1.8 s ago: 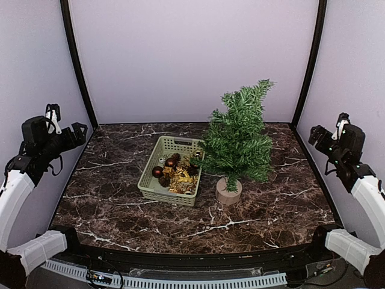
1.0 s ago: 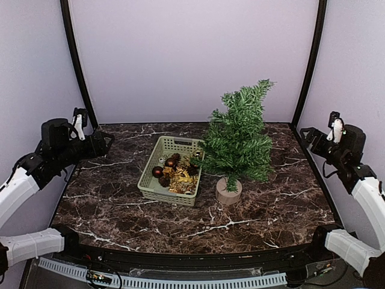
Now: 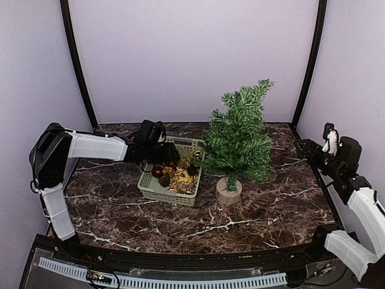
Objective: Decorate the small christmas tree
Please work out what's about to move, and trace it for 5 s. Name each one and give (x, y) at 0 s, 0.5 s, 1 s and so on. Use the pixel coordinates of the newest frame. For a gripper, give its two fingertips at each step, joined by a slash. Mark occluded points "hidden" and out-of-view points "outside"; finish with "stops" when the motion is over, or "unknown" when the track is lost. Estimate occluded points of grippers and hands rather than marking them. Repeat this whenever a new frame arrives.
pale green plastic basket: (172, 170) (172, 170) (172, 170) (171, 170) (167, 170) (164, 169) stops
wire string lights with white battery box: (171, 167) (171, 167) (171, 167) (171, 167) (165, 160) (158, 154) (150, 139) (140, 117) (143, 123) (148, 129) (146, 115)
small gold gift box ornament: (168, 171) (168, 171) (168, 171) (168, 171) (164, 171) (160, 171) (157, 169) (132, 192) (104, 216) (98, 220) (98, 220)
left gripper: (179, 158)/(176, 154) (179, 158)/(176, 153) (176, 160)/(174, 155) (176, 160)/(174, 157) (161, 148)/(160, 145) (146, 135)/(145, 133) (140, 109)/(140, 108) (136, 73)/(136, 71) (141, 80)/(140, 78) (145, 90)/(145, 88) (139, 71)/(139, 69)
right gripper: (294, 142)/(306, 140) (294, 143)/(306, 140) (294, 143)/(306, 140) (294, 143)/(306, 140) (293, 143)/(305, 140) (293, 143)/(305, 140) (296, 128)/(310, 127) (300, 112)/(312, 110) (298, 112)/(308, 107) (290, 114)/(299, 108) (279, 112)/(287, 104)

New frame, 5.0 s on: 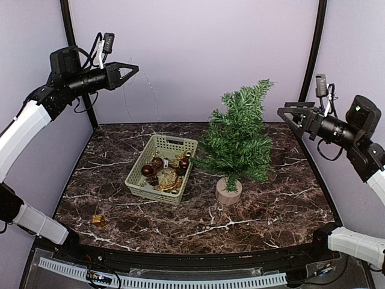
small green christmas tree: (236, 144) (234, 145) (230, 147) (226, 154) (233, 156) stops
wire string lights with white battery box: (146, 114) (147, 114) (147, 114) (145, 112) (145, 112) (143, 112) (137, 109) (134, 111) (131, 119) (129, 116) (128, 115)
left gripper: (139, 69)/(138, 67) (141, 70)/(141, 68) (143, 69)/(143, 67) (143, 65)/(143, 64) (142, 67)/(142, 65) (138, 66)/(138, 64) (128, 59)/(128, 58) (125, 66)/(125, 64) (126, 78)/(126, 77) (121, 75)/(121, 73) (118, 74)/(118, 72)
right gripper: (278, 111)/(286, 104) (246, 112)/(257, 101) (211, 114)/(225, 99) (180, 118)/(197, 102) (192, 112)/(209, 95) (198, 97)/(215, 82) (172, 83)/(191, 71) (138, 125)/(142, 117) (136, 143)/(142, 139) (142, 154)/(144, 148) (148, 163)/(146, 157)

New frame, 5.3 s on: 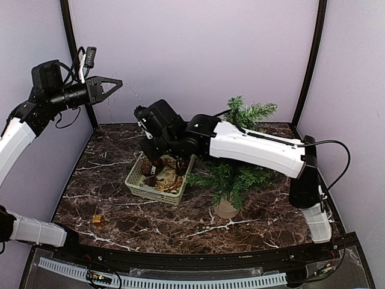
wire string lights with white battery box: (130, 122) (146, 138) (147, 127) (157, 105) (162, 102) (185, 88) (191, 88) (187, 90) (186, 89) stops
left gripper: (123, 84)/(123, 82) (129, 108)/(123, 103) (123, 110)/(117, 107) (129, 123)/(122, 116) (143, 152)/(134, 144) (148, 169)/(135, 158) (154, 177)/(140, 163) (154, 153)/(152, 151) (153, 137)/(152, 135) (152, 121)/(151, 120) (150, 107)/(149, 105)
right gripper: (150, 163)/(149, 161) (145, 118)/(145, 117) (145, 94)/(146, 92) (152, 59)/(152, 57) (166, 51)/(167, 48) (192, 25)/(193, 22) (197, 25)/(198, 22) (203, 27)/(204, 24) (209, 32)/(210, 29) (214, 37)/(215, 34) (220, 43)/(221, 40)

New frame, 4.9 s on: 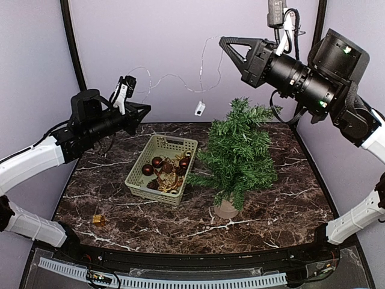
wire string lights with white battery box: (183, 87) (188, 87) (195, 101) (216, 108) (227, 103) (238, 97) (245, 93) (245, 93) (242, 92) (238, 88) (245, 89)
left gripper: (151, 108)/(150, 106) (143, 101)/(142, 99) (154, 138)/(153, 136) (157, 163)/(153, 160) (156, 165)/(152, 162) (154, 168)/(152, 163) (152, 170)/(151, 164) (148, 171)/(150, 164) (153, 155)/(152, 152) (147, 125)/(146, 123) (138, 130)/(138, 128)
right gripper: (219, 42)/(220, 39) (229, 48)/(230, 45) (228, 54)/(229, 51) (232, 46)/(233, 43) (249, 36)/(251, 33) (267, 26)/(269, 22) (279, 19)/(282, 15) (280, 21)/(282, 17) (282, 23)/(284, 19) (288, 24)/(291, 20) (300, 22)/(303, 18)

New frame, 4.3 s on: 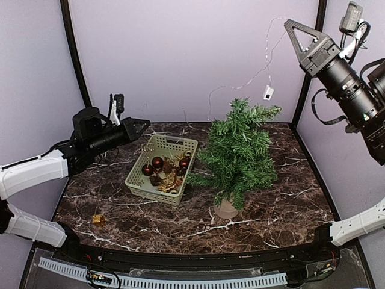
wire string lights with white battery box: (236, 88) (243, 89) (250, 90) (255, 91) (252, 94) (249, 97) (236, 98) (206, 96) (180, 97) (171, 113) (178, 124)
left gripper: (150, 123)/(149, 122) (141, 128)/(140, 126) (132, 133)/(132, 131) (126, 136)/(125, 134) (129, 133)/(129, 131) (133, 130)/(132, 128) (135, 124)/(133, 121) (135, 113)/(129, 108) (140, 113)/(131, 105) (162, 151)/(156, 140) (170, 145)/(158, 138)
right gripper: (285, 24)/(287, 20) (296, 23)/(299, 19) (308, 21)/(311, 17) (317, 20)/(319, 17) (309, 24)/(312, 20) (302, 27)/(304, 23) (278, 27)/(280, 23) (226, 21)/(228, 17) (181, 23)/(182, 18) (167, 53)/(168, 48) (176, 74)/(177, 69)

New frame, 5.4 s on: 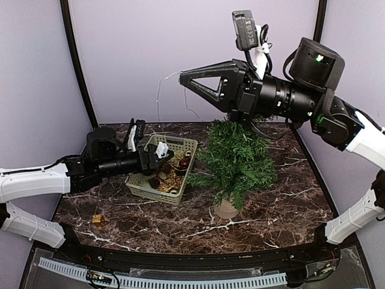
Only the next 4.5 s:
wire string lights with white battery box: (174, 126) (181, 134) (188, 143) (184, 156) (188, 174) (183, 178) (166, 178) (156, 176) (151, 174) (150, 172)
left gripper: (174, 155)/(171, 152) (158, 142)/(156, 140) (142, 130)/(141, 128) (124, 120)/(123, 118) (130, 130)/(129, 128) (128, 131)/(127, 129) (124, 131)/(124, 129) (119, 127)/(119, 125) (114, 124)/(113, 122) (111, 123)/(111, 122)
right gripper: (179, 79)/(180, 74) (195, 100)/(195, 95) (211, 120)/(211, 116) (228, 155)/(228, 152) (235, 186)/(235, 184) (222, 194)/(222, 192) (190, 209)/(190, 207) (168, 221)/(169, 219) (158, 226)/(161, 223) (162, 229)/(168, 227)

